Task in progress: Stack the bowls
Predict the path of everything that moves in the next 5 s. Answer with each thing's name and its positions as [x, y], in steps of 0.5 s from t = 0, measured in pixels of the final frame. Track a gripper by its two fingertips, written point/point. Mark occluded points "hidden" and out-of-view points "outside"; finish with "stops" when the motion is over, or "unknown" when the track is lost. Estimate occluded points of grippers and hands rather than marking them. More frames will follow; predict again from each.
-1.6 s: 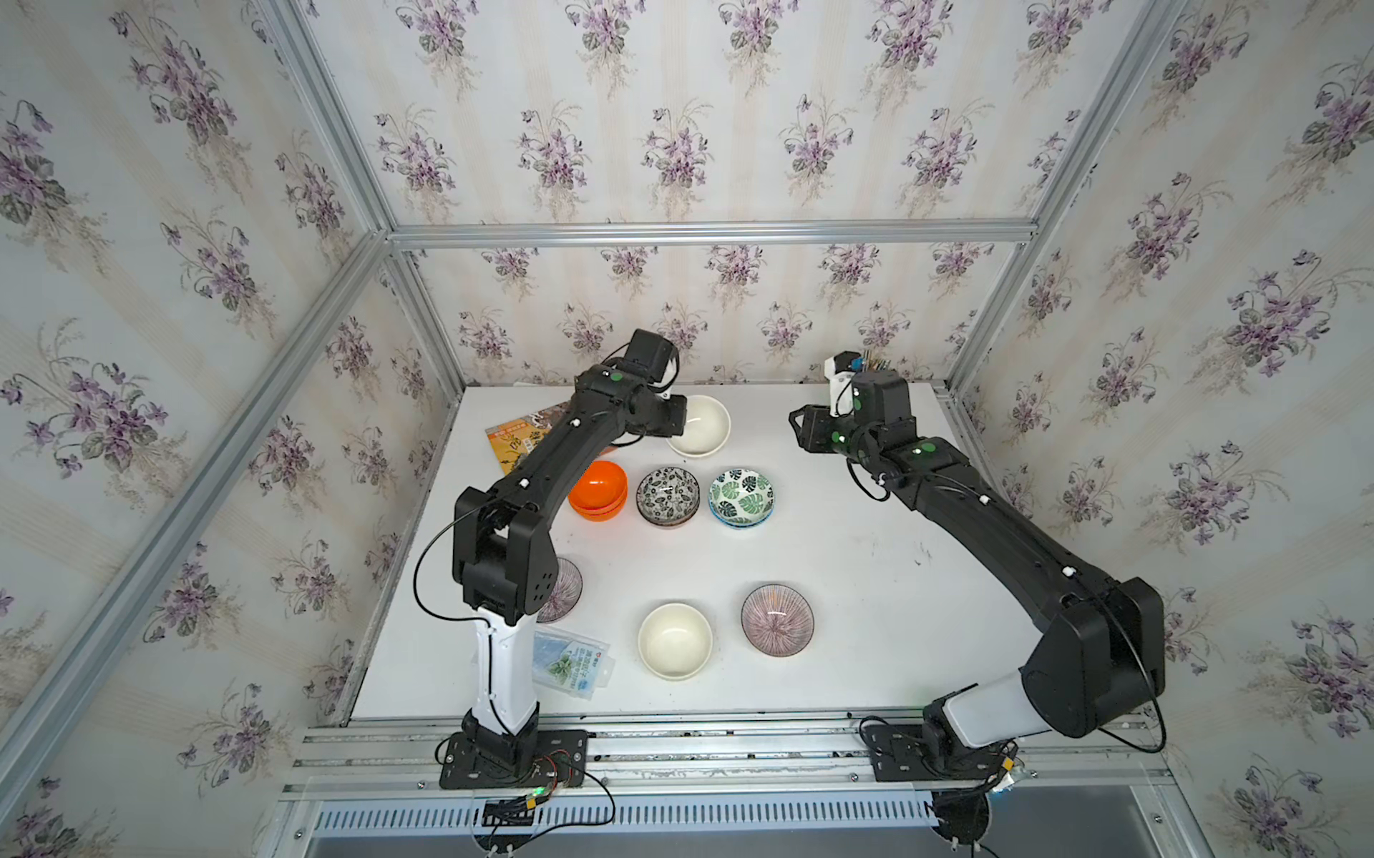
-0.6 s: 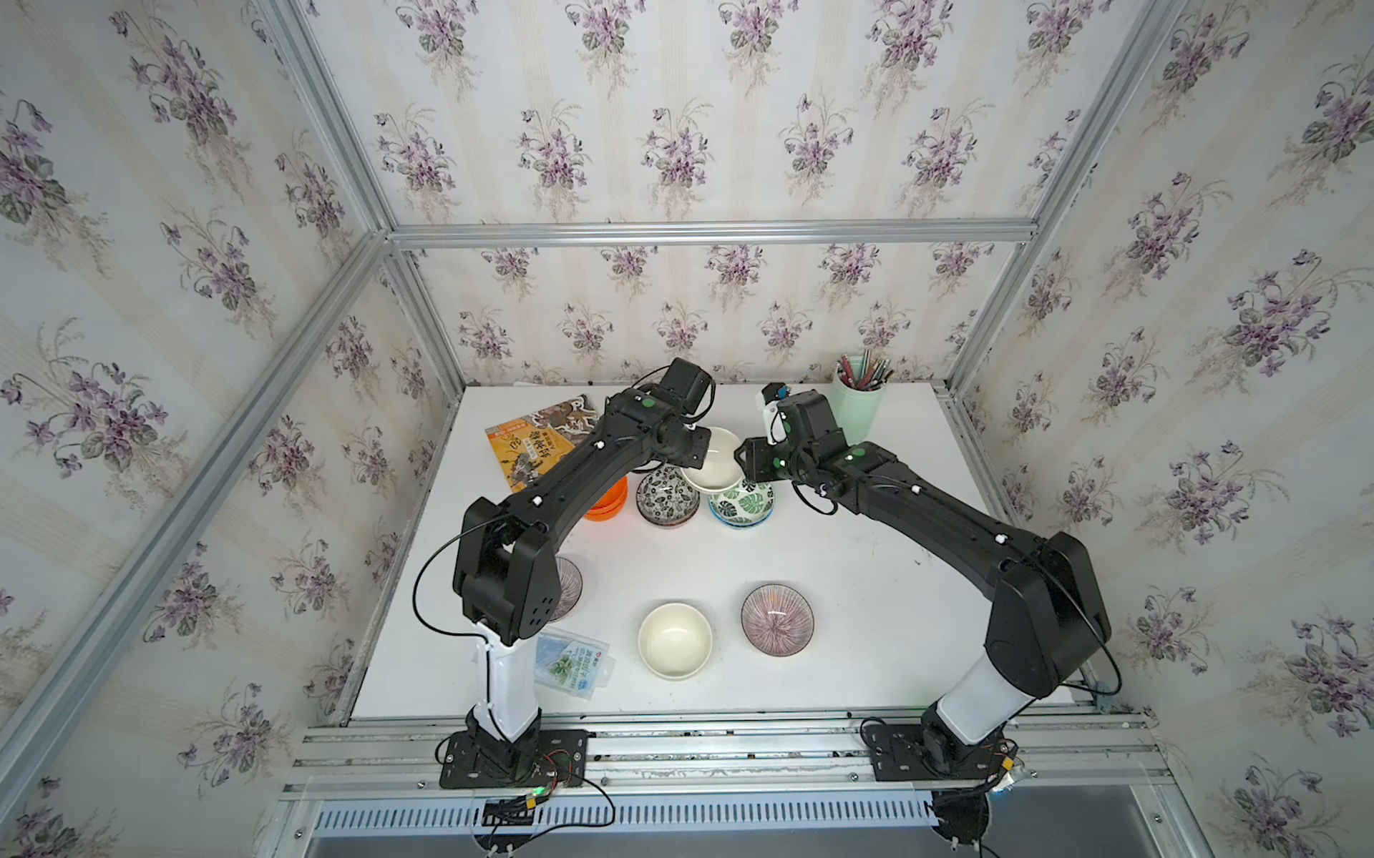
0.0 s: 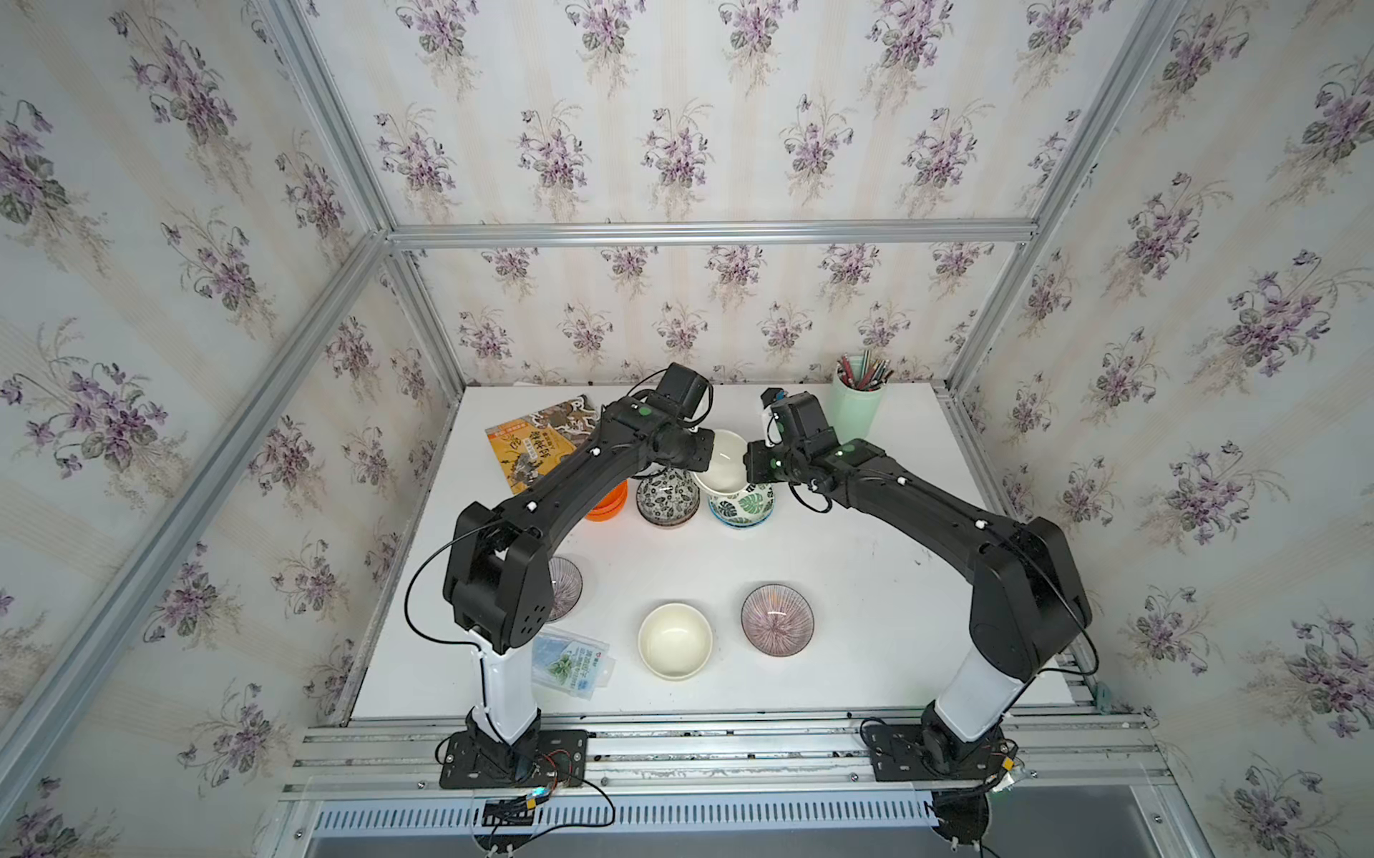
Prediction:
cream bowl: [719, 461] [775, 481] [821, 499] stops
cream bowl: [674, 639] [674, 639] [674, 639] [674, 639] [674, 639] [674, 639] [674, 639] [674, 639] [674, 639] [681, 624] [789, 486]
robot's left gripper: [688, 453]/[706, 456] [672, 432]/[721, 441] [606, 429]/[663, 441] [594, 443]/[650, 451] [591, 444]/[646, 452] [588, 446]/[644, 454] [578, 456]/[634, 460] [560, 464]/[617, 462] stops
robot's right gripper: [746, 458]/[750, 458] [800, 459]/[804, 459] [854, 509]/[858, 510] [843, 505]/[847, 506] [840, 507]/[844, 508] [834, 503]/[844, 505] [797, 478]/[818, 478] [697, 575]/[714, 560] [689, 614]/[704, 596] [695, 602]/[698, 598] [807, 471]/[811, 471]

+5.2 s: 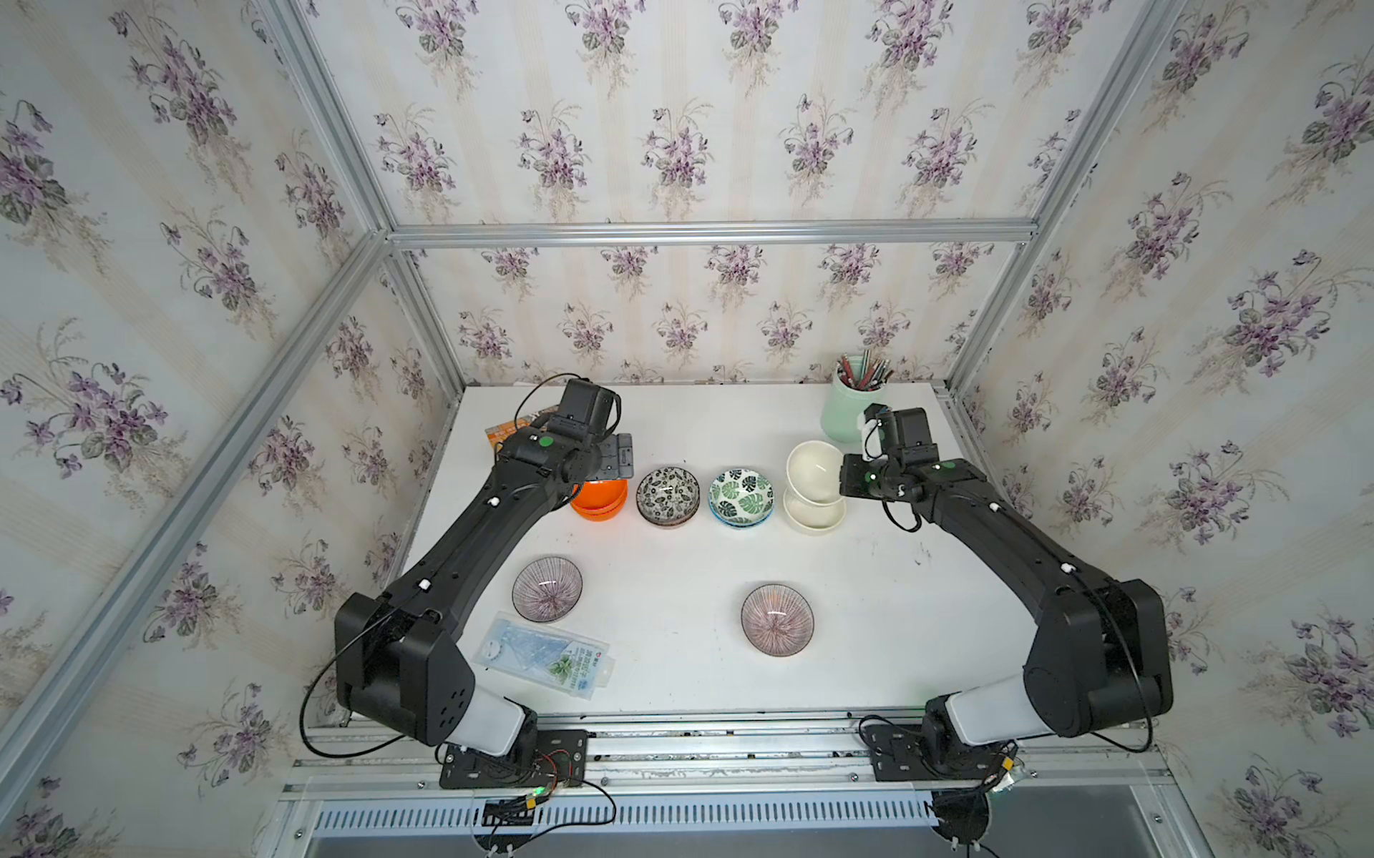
pink striped bowl: [777, 620] [777, 620] [777, 620] [777, 620] [777, 620] [777, 620] [778, 618] [779, 615] [773, 598] [758, 560] [743, 521]
robot's left gripper: [563, 459]/[620, 455] [567, 460]/[623, 456] [567, 460]/[623, 456] [567, 460]/[623, 456] [569, 465]/[622, 462] [670, 532]/[701, 540] [738, 574]/[764, 587] [733, 593]/[750, 602] [750, 595]/[753, 597] [712, 515]/[715, 516] [711, 511]/[714, 512]
robot's right gripper: [841, 475]/[845, 476] [849, 490]/[853, 491] [844, 495]/[849, 495] [836, 496]/[849, 498] [830, 476]/[851, 477] [810, 499]/[836, 497] [830, 494]/[858, 495] [827, 494]/[855, 495] [827, 496]/[853, 498] [774, 513]/[796, 507] [765, 513]/[781, 508]

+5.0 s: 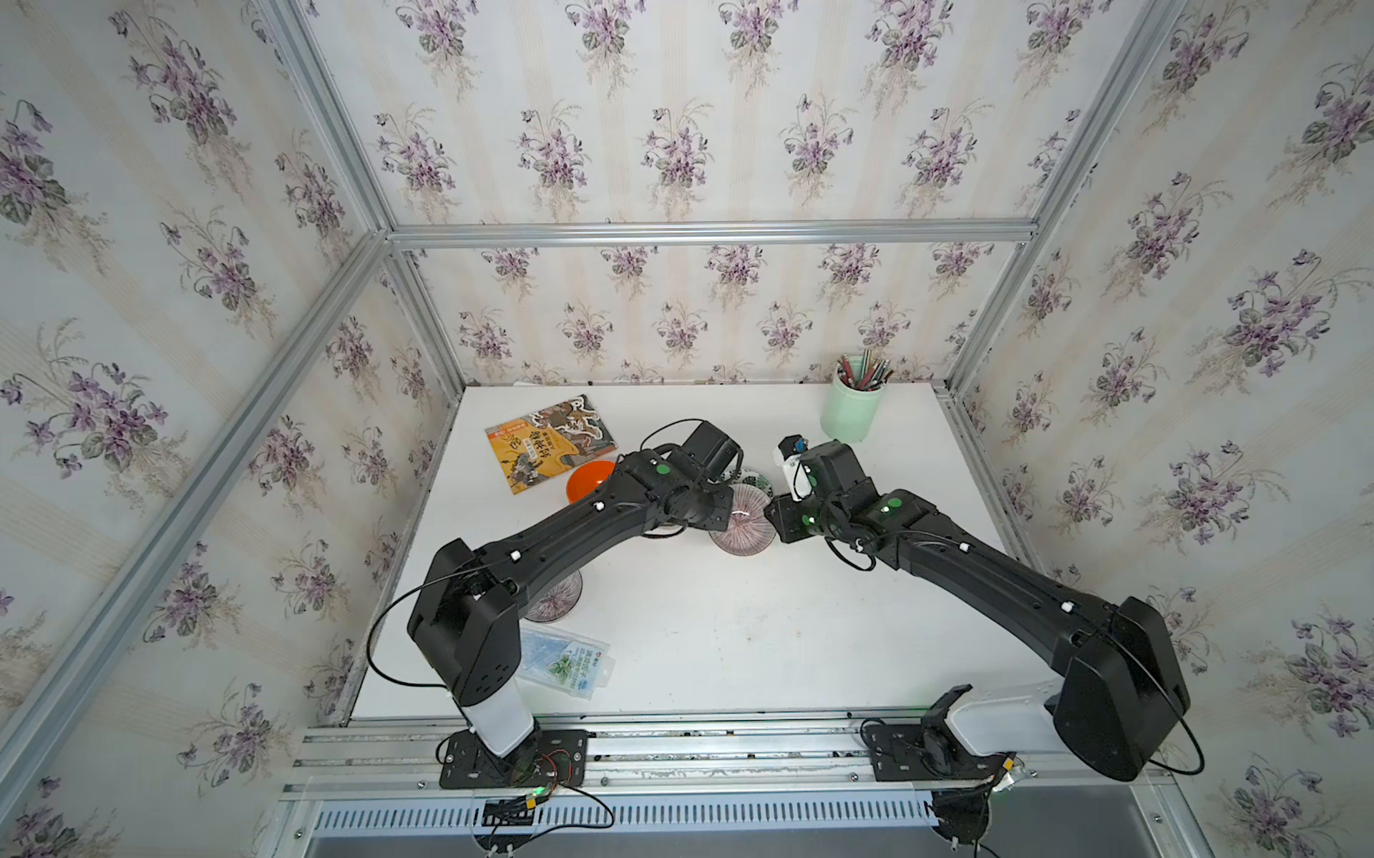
pink striped bowl: [743, 521] [745, 504] [815, 469] [886, 498] stops
robot's left gripper: [711, 511]/[714, 512] [706, 500]/[737, 505] [688, 459]/[736, 465] [646, 476]/[693, 480] [640, 486]/[687, 489] [639, 485]/[685, 486] [637, 485]/[683, 486] [574, 523]/[613, 518] [563, 571]/[593, 564] [587, 579]/[590, 578] [681, 558]/[683, 561]
robot's right gripper: [766, 512]/[780, 508] [770, 507]/[773, 506] [837, 468]/[841, 468] [920, 516]/[923, 518] [914, 522]/[918, 525] [913, 521]/[919, 525] [910, 510]/[922, 518] [862, 457]/[880, 462] [831, 457]/[851, 460] [828, 459]/[848, 463] [825, 423]/[845, 426]

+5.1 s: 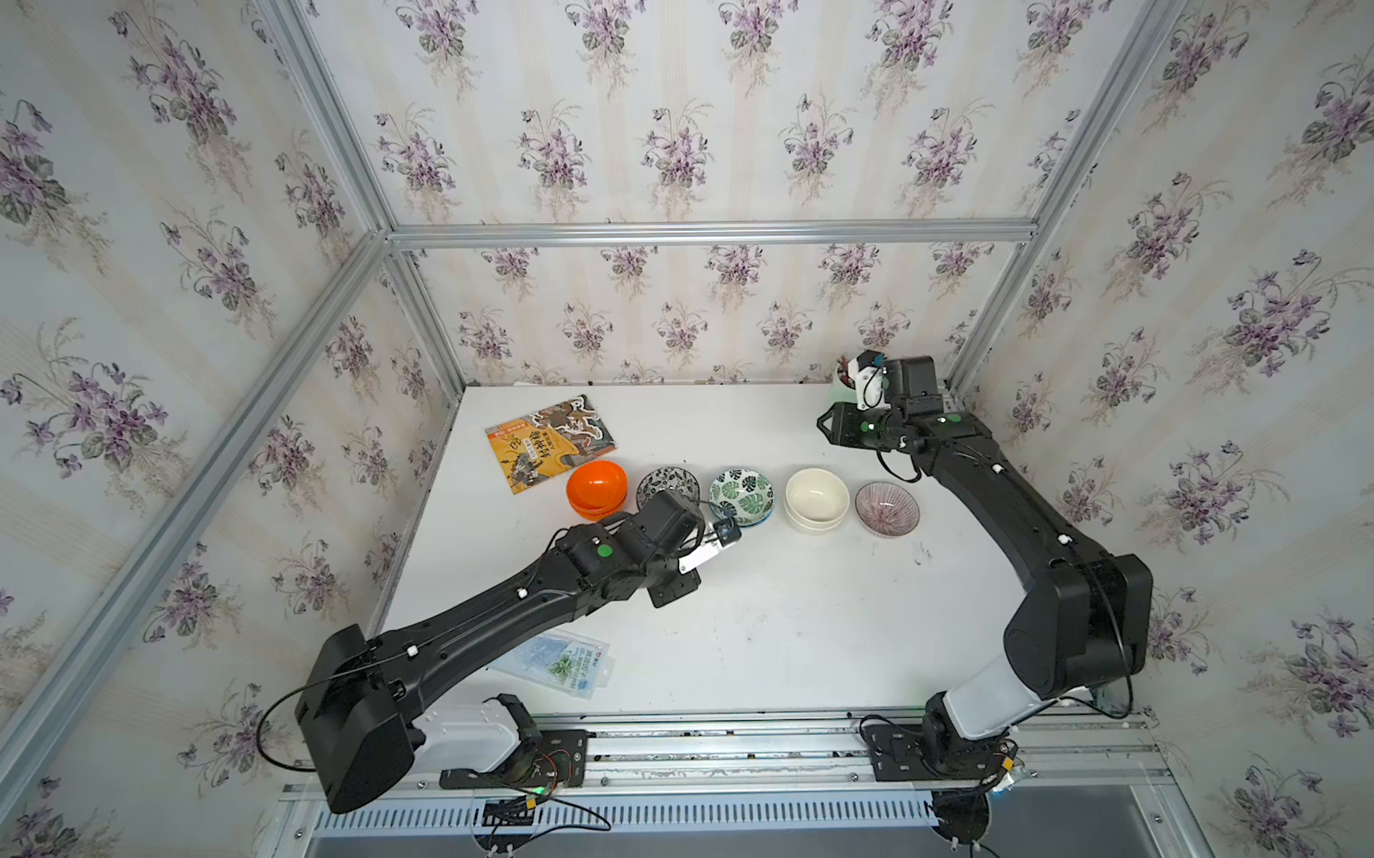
purple striped bowl: hidden hidden [721, 522] [724, 511] [761, 493] [829, 487] [897, 480] [888, 499] stops
robot's left gripper: [687, 560]/[689, 564] [711, 564]/[710, 568] [711, 554]/[709, 557] [721, 525]/[710, 555] [734, 463]/[738, 525] [615, 401]/[670, 430] [585, 438]/[644, 446] stops
robot's right gripper: [819, 423]/[838, 425] [749, 459]/[765, 454] [732, 506]/[750, 496] [739, 506]/[742, 504] [748, 476]/[752, 474] [907, 465]/[911, 467] [924, 493]/[928, 496] [913, 510]/[918, 512] stops

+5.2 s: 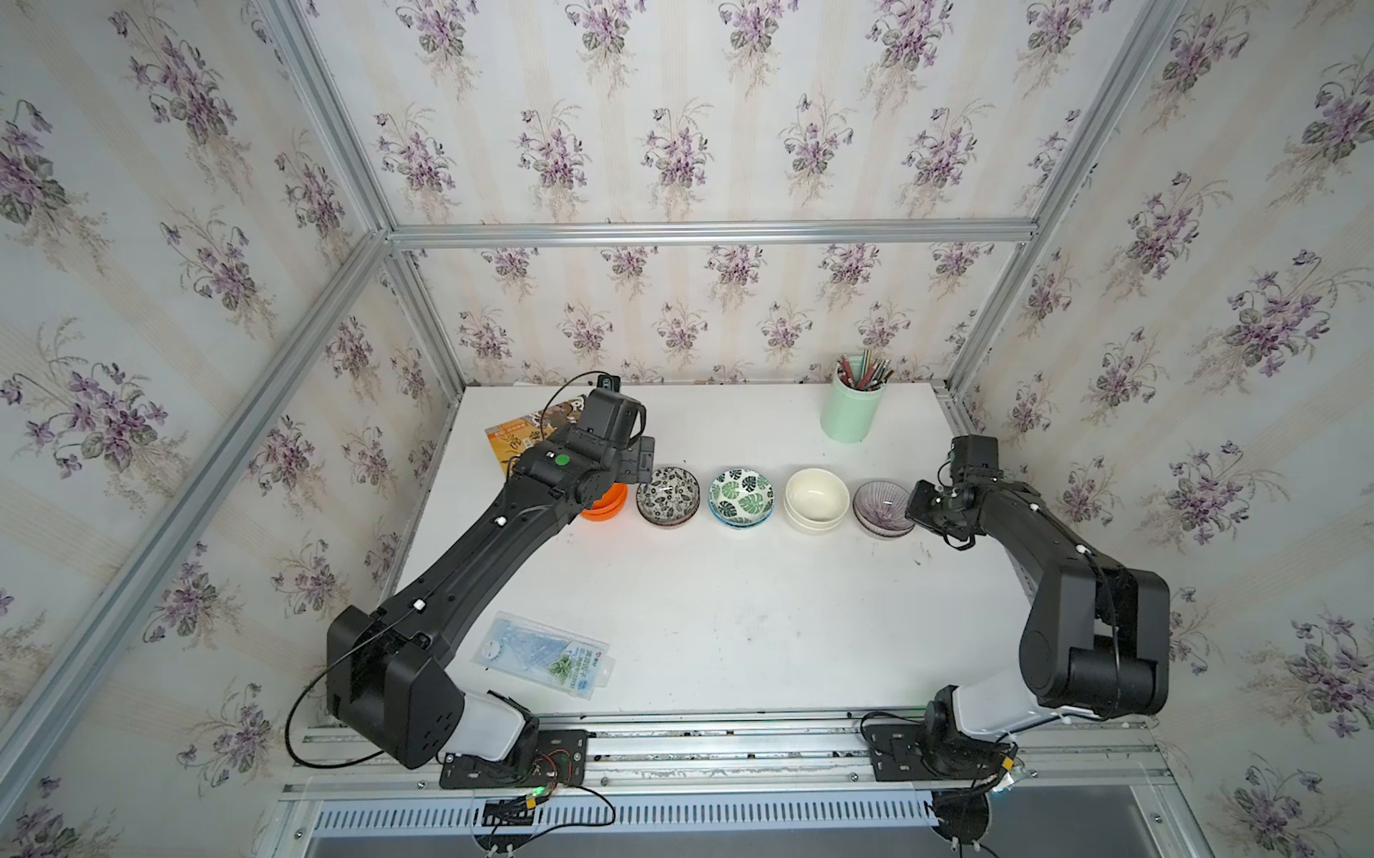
robot's left gripper: [581, 445]/[639, 450] [581, 445]/[639, 450] [583, 447]/[640, 451] [582, 449]/[640, 453] [582, 449]/[640, 452] [639, 463]/[676, 469] [666, 455]/[680, 457] [684, 477]/[695, 480] stops
robot's right gripper: [915, 514]/[920, 517] [918, 499]/[929, 504] [877, 503]/[881, 504] [868, 519]/[872, 521] [871, 506]/[876, 507] [815, 468]/[824, 468] [776, 461]/[783, 461] [777, 465]/[785, 464] stops

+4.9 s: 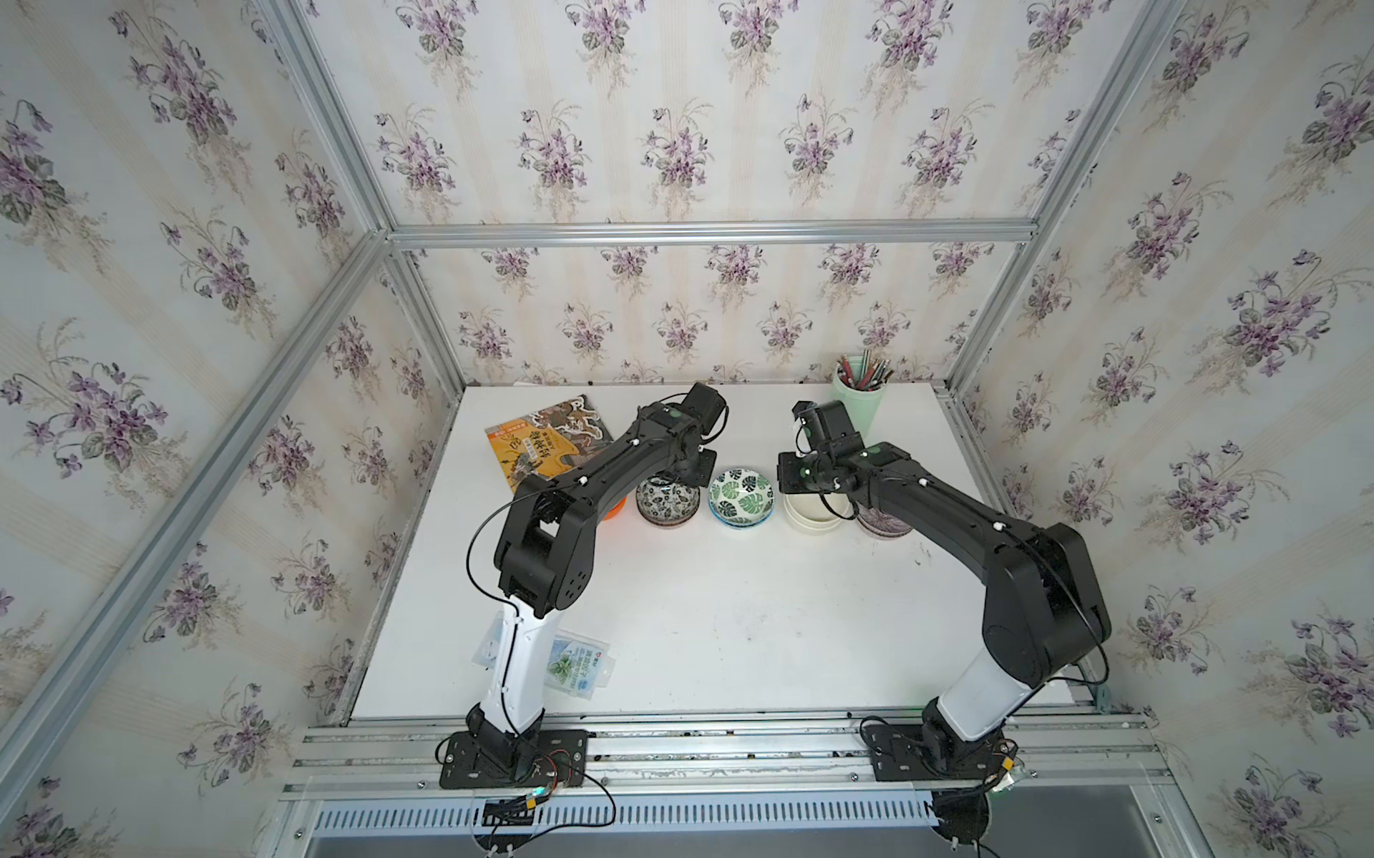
robot's left gripper: [683, 475]/[693, 477] [672, 470]/[682, 472] [669, 472]/[680, 474] [670, 470]/[680, 472] [665, 462]/[676, 464] [640, 492]/[649, 494] [634, 491]/[643, 493] [624, 472]/[633, 474] stops

